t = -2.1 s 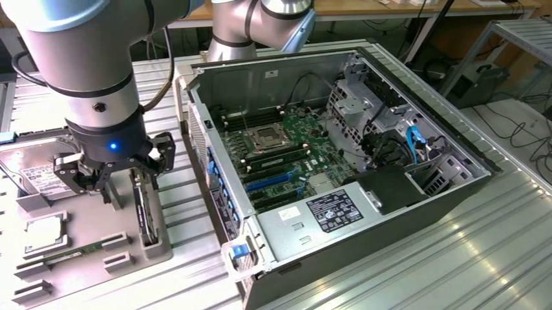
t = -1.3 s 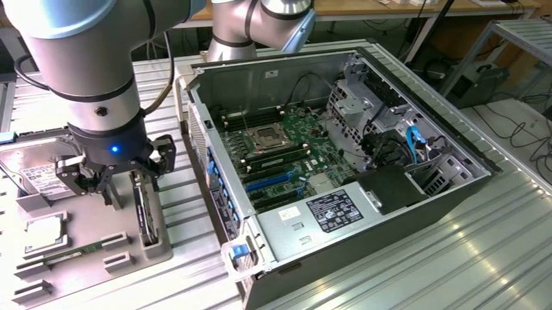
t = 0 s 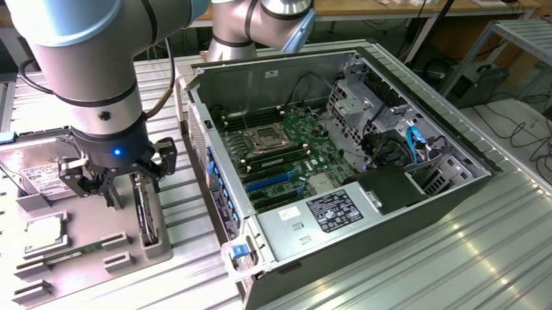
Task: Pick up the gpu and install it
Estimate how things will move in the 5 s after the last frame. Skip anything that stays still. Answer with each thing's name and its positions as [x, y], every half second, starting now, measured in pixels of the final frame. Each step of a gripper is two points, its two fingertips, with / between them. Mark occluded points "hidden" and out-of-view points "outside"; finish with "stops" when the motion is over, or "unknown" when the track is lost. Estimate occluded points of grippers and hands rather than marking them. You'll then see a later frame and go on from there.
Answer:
gripper: [155, 190]/[114, 201] [155, 190]/[114, 201] [155, 190]/[114, 202] [157, 192]/[117, 204] [159, 194]/[119, 206] [160, 196]/[120, 207] [161, 198]/[121, 208] [162, 200]/[122, 210] [162, 201]/[122, 212] [162, 202]/[123, 213] [158, 205]/[128, 213]

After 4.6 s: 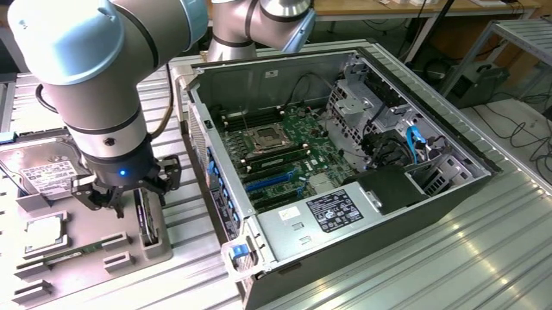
graphics card: [144, 208] [144, 208] [144, 208] [144, 208] [144, 208] [144, 208] [144, 208] [139, 199] [130, 183] [127, 175] [124, 168]
gripper: [162, 202]/[123, 213] [157, 206]/[130, 213] [153, 208]/[135, 213] [153, 209]/[135, 214] [153, 209]/[135, 214] [153, 208]/[135, 213] [150, 209]/[139, 212] [148, 204]/[136, 207] [141, 184]/[128, 188] [135, 168]/[121, 171] [133, 163]/[118, 167]

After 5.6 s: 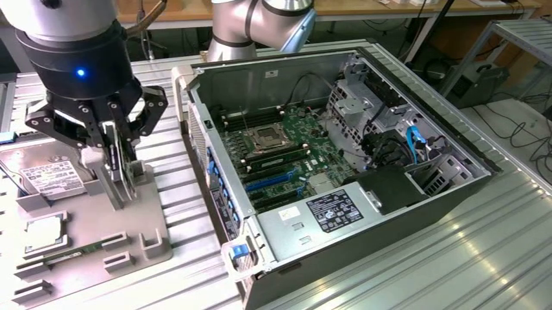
graphics card: [120, 159] [118, 154] [116, 147] [114, 141] [111, 135] [110, 129] [107, 122] [105, 116] [104, 115] [106, 114] [109, 113]
gripper: [131, 158]/[116, 161] [129, 153]/[114, 156] [127, 148]/[111, 151] [125, 143]/[109, 146] [123, 138]/[107, 141] [121, 132]/[104, 135] [119, 126]/[102, 129] [117, 121]/[99, 124] stops

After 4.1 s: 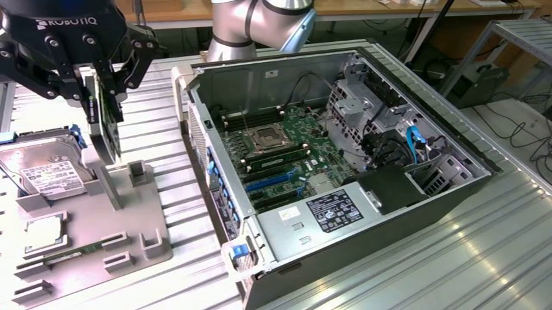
graphics card: [104, 115] [107, 114] [110, 113] [113, 112] [116, 112] [121, 111] [125, 110] [129, 109] [134, 108] [138, 107] [142, 106]
gripper: [117, 119]/[99, 122] [117, 118]/[99, 121] [120, 118]/[102, 121] [124, 117]/[106, 120] [128, 117]/[111, 119] [132, 116]/[115, 119] [136, 115]/[119, 118] [140, 115]/[123, 117] [143, 114]/[126, 117] [147, 113]/[130, 116] [151, 113]/[135, 115]

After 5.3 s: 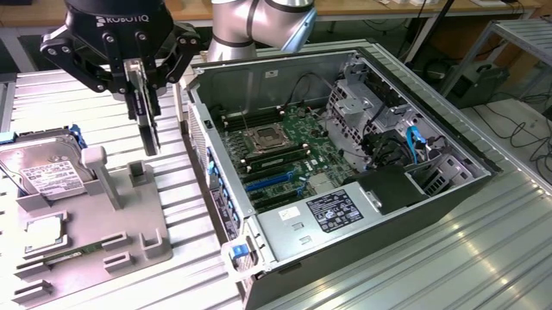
graphics card: [145, 105] [149, 105] [153, 104] [157, 103] [161, 102] [165, 102] [169, 101] [173, 100] [178, 99] [181, 98] [185, 98]
gripper: [154, 112]/[137, 115] [157, 111]/[141, 114] [161, 111]/[144, 114] [164, 110]/[148, 113] [167, 110]/[151, 112] [171, 109]/[155, 112] [175, 108]/[159, 111] [178, 108]/[163, 110] [182, 107]/[166, 110] [185, 107]/[169, 109] [188, 106]/[172, 109]

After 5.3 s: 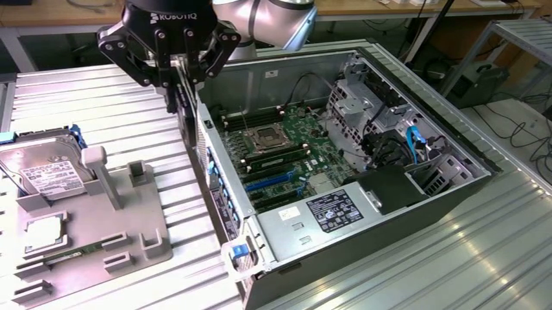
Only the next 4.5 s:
graphics card: [187, 97] [191, 97] [195, 96] [199, 96] [203, 95] [207, 95] [211, 94] [216, 93] [220, 92] [226, 91]
gripper: [189, 106]/[174, 108] [192, 105]/[177, 108] [196, 105]/[181, 107] [199, 104]/[185, 106] [203, 103]/[188, 106] [206, 103]/[191, 105] [209, 102]/[195, 105] [213, 102]/[199, 104] [218, 101]/[204, 103] [222, 100]/[208, 102]

